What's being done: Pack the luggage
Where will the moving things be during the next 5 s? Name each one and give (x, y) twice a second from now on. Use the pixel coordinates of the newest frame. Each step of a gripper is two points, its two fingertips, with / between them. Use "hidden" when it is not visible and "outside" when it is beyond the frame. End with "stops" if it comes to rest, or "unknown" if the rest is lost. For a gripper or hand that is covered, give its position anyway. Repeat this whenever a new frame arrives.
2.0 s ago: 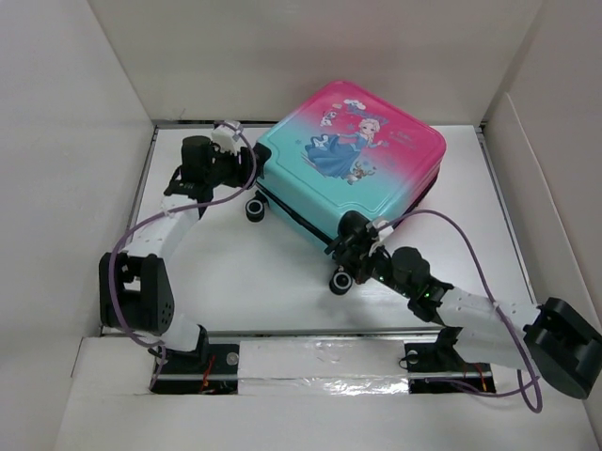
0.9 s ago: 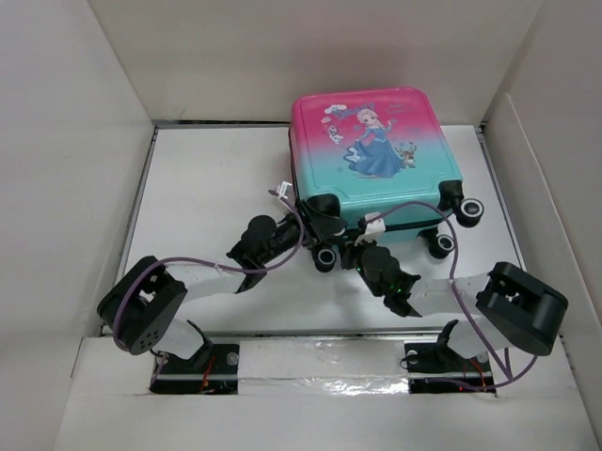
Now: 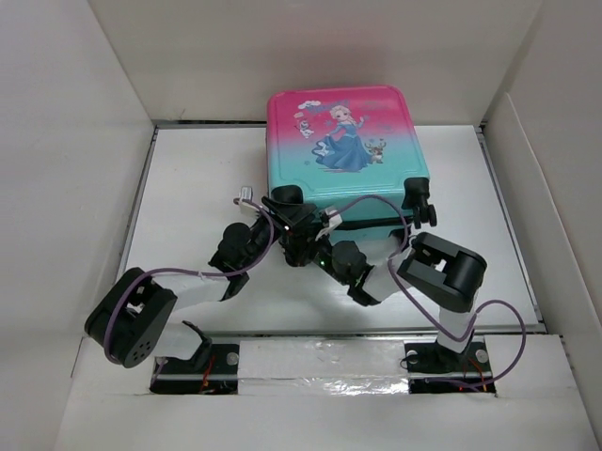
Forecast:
robot's left gripper: (314, 214)/(316, 206) (319, 228)/(319, 221) (318, 228)/(318, 221) (314, 240)/(315, 228) (302, 238)/(302, 227) (245, 218)/(254, 217) (266, 227)/(268, 226) (268, 223)/(269, 223) (270, 224)/(271, 223) (269, 223)/(270, 223) (257, 226)/(261, 225)
robot's right gripper: (278, 241)/(281, 239) (302, 267)/(306, 265) (297, 241)/(318, 227) (284, 240)/(307, 224) (281, 236)/(300, 224) (305, 219)/(305, 219) (299, 217)/(302, 215) (291, 226)/(311, 213) (268, 226)/(290, 212) (268, 214)/(281, 209) (273, 214)/(286, 210)

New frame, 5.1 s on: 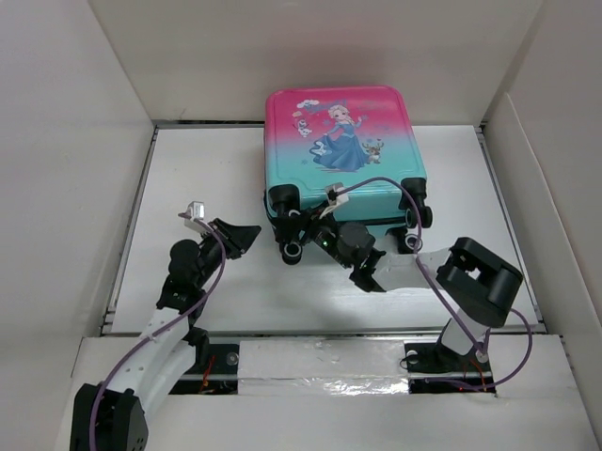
pink and teal princess suitcase: (343, 163) (343, 163) (344, 163) (344, 162) (344, 162) (344, 169) (341, 177) (339, 171) (340, 169) (340, 169) (324, 174)
robot's left gripper: (256, 227)/(259, 226) (278, 248)/(289, 247) (277, 231)/(287, 230) (280, 231)/(292, 230) (286, 227)/(288, 227) (259, 221)/(261, 221) (280, 244)/(282, 244) (292, 253)/(310, 257) (283, 247)/(298, 249) (277, 240)/(293, 239) (271, 242)/(285, 241)
robot's right gripper: (274, 215)/(287, 210) (272, 220)/(286, 213) (271, 220)/(284, 212) (271, 218)/(285, 210) (270, 217)/(285, 209) (281, 232)/(294, 222) (287, 246)/(300, 234) (276, 237)/(289, 226) (278, 234)/(291, 223) (277, 234)/(291, 222) (246, 234)/(260, 221)

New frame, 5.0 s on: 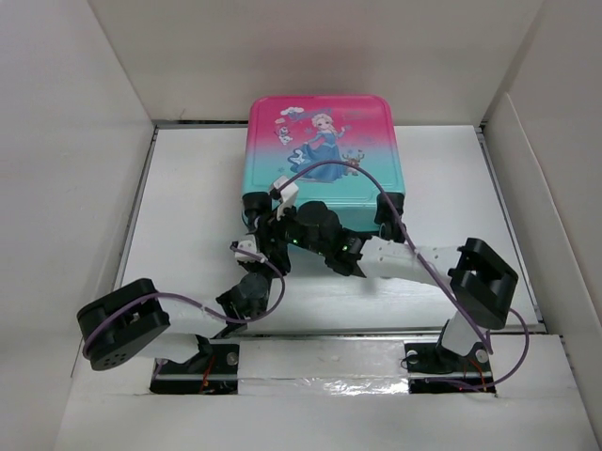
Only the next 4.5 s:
pink and teal princess suitcase: (323, 175) (324, 174) (330, 172) (331, 171) (335, 174) (345, 183) (357, 181) (331, 188) stops
robot's left gripper: (269, 242)/(283, 241) (261, 238)/(271, 237) (251, 241)/(270, 239) (261, 236)/(273, 236) (271, 236)/(273, 236) (265, 235)/(267, 235) (251, 209)/(253, 208) (199, 208)/(216, 191) (183, 214)/(209, 205) unknown
robot's right gripper: (244, 235)/(258, 223) (247, 234)/(260, 220) (258, 236)/(268, 223) (260, 234)/(271, 221) (269, 237)/(279, 223) (308, 255)/(318, 240) (314, 255)/(325, 241) (256, 261)/(269, 241) (346, 223)/(374, 198) unknown

